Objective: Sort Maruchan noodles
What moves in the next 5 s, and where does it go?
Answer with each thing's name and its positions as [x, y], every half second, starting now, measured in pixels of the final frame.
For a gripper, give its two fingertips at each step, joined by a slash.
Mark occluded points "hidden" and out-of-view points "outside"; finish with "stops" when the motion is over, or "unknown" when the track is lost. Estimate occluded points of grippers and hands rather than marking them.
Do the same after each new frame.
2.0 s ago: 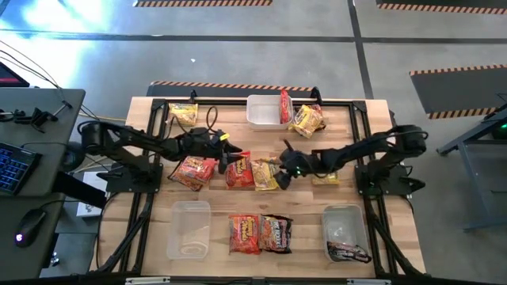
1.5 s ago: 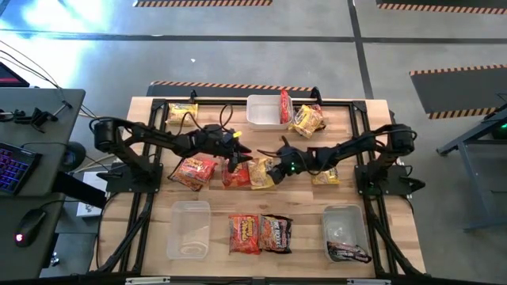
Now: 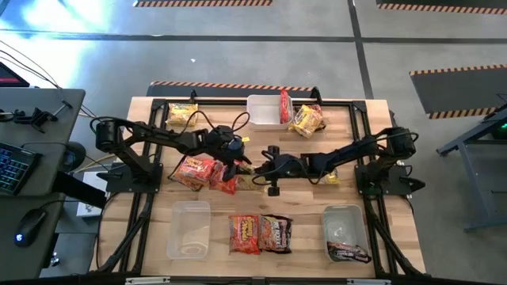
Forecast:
yellow noodle packet: [251, 179] [253, 178] [256, 178] [260, 166] [265, 145] [268, 134] [268, 129] [268, 123] [267, 118] stops
robot's left gripper: [251, 165]/[249, 174] [249, 170]/[249, 173] [250, 171]/[250, 171] [254, 154]/[254, 154] [256, 140]/[256, 140] [257, 127]/[257, 127] [257, 126]/[257, 126] [255, 121]/[255, 121] [255, 118]/[255, 118] [254, 117]/[254, 117] [249, 107]/[249, 110]
robot's right gripper: [254, 171]/[254, 171] [253, 169]/[253, 168] [271, 163]/[274, 154] [284, 163]/[287, 155] [283, 156]/[288, 148] [275, 151]/[278, 143] [270, 140]/[270, 134] [267, 132]/[267, 128] [266, 123]/[268, 119] stops

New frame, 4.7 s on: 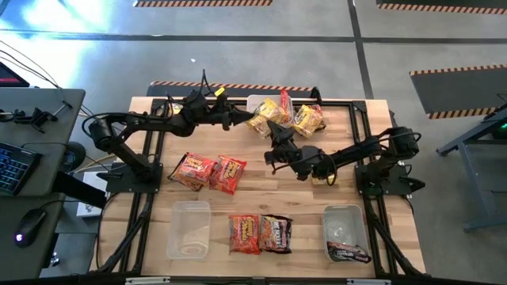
yellow noodle packet: [266, 117] [268, 113] [264, 116] [259, 118] [255, 121] [255, 122] [255, 123] [251, 132] [247, 145] [244, 161] [236, 169]
robot's left gripper: [254, 117]/[254, 117] [247, 105]/[247, 110] [236, 107]/[236, 115] [241, 119]/[240, 130] [242, 114]/[242, 126] [247, 118]/[246, 130] [249, 122]/[248, 128] [246, 127]/[246, 132] [240, 147]/[240, 151] [237, 158]/[237, 159] [231, 165]/[231, 166]
robot's right gripper: [268, 124]/[269, 121] [269, 121]/[272, 117] [265, 123]/[268, 118] [259, 123]/[262, 117] [259, 126]/[261, 119] [259, 127]/[261, 120] [259, 127]/[261, 120] [258, 131]/[262, 120] [260, 140]/[261, 133] [261, 141]/[261, 139] [266, 143]/[266, 141]

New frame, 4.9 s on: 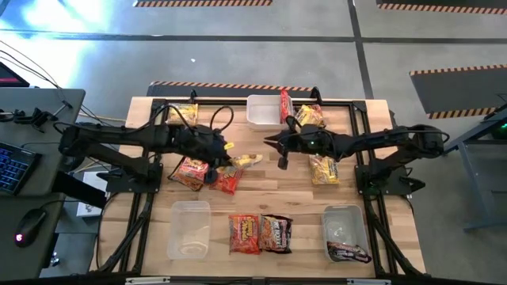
yellow noodle packet: [241, 163] [218, 193] [198, 221] [190, 236] [189, 240] [189, 243] [186, 245] [183, 245] stops
robot's left gripper: [234, 163]/[234, 163] [216, 181]/[216, 182] [190, 222]/[190, 222] [187, 235]/[187, 235] [191, 238]/[191, 238] [188, 242]/[188, 242] [184, 242]/[184, 242] [180, 241]/[180, 241] stops

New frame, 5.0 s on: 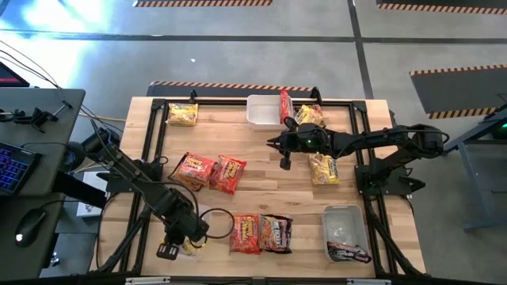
robot's left gripper: [178, 243]/[178, 243] [180, 246]/[180, 246] [181, 245]/[180, 249] [184, 245]/[183, 249] [188, 250]/[188, 250] [193, 252]/[193, 252] [191, 248]/[191, 248] [187, 253]/[187, 253] [190, 255]/[190, 255] [194, 254]/[194, 254] [215, 234]/[215, 234]

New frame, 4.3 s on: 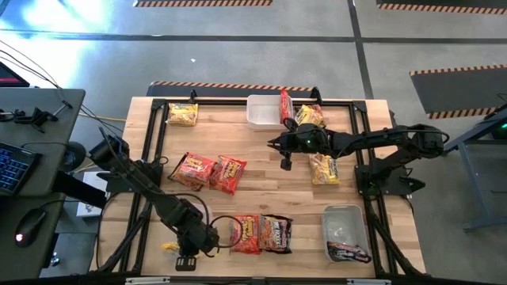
red noodle packet: [196, 168] [196, 168] [196, 168] [196, 168] [196, 168] [196, 168] [196, 168] [199, 169] [201, 170] [204, 168] [209, 161]
robot's left gripper: [192, 256]/[192, 256] [203, 244]/[203, 244] [228, 228]/[228, 228] [236, 194]/[236, 194] [226, 164]/[226, 164] [207, 158]/[210, 160] [184, 161]/[191, 164] [179, 163]/[188, 164] [187, 164]/[194, 165] [194, 160]/[195, 161] [206, 149]/[206, 149]
robot's right gripper: [267, 145]/[268, 143] [267, 145]/[268, 143] [265, 148]/[265, 146] [259, 148]/[259, 146] [268, 146]/[268, 144] [271, 144]/[271, 144] [273, 142]/[273, 142] [273, 142]/[273, 142] [273, 142]/[273, 142] [272, 141]/[272, 141] [254, 151]/[254, 144]

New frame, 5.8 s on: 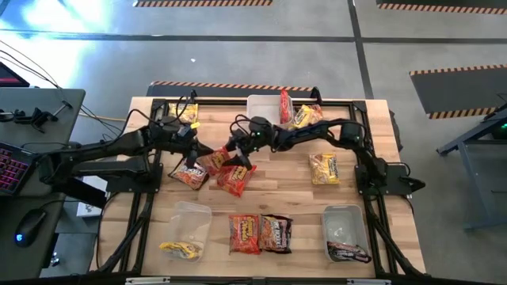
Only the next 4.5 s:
red noodle packet: [214, 160] [206, 167] [212, 162] [213, 162] [214, 161] [215, 161] [215, 161] [214, 162] [212, 162] [208, 161]
robot's left gripper: [213, 152]/[213, 152] [214, 149]/[214, 149] [209, 154]/[210, 157] [210, 165]/[211, 174] [211, 169]/[212, 176] [215, 171]/[215, 171] [219, 157]/[220, 160] [218, 147]/[221, 154] [219, 149]/[221, 156] [219, 152]/[219, 153]
robot's right gripper: [222, 165]/[219, 154] [219, 170]/[217, 161] [220, 170]/[219, 164] [230, 158]/[230, 152] [231, 156]/[231, 150] [234, 161]/[234, 153] [243, 164]/[243, 156] [253, 168]/[253, 162] stops

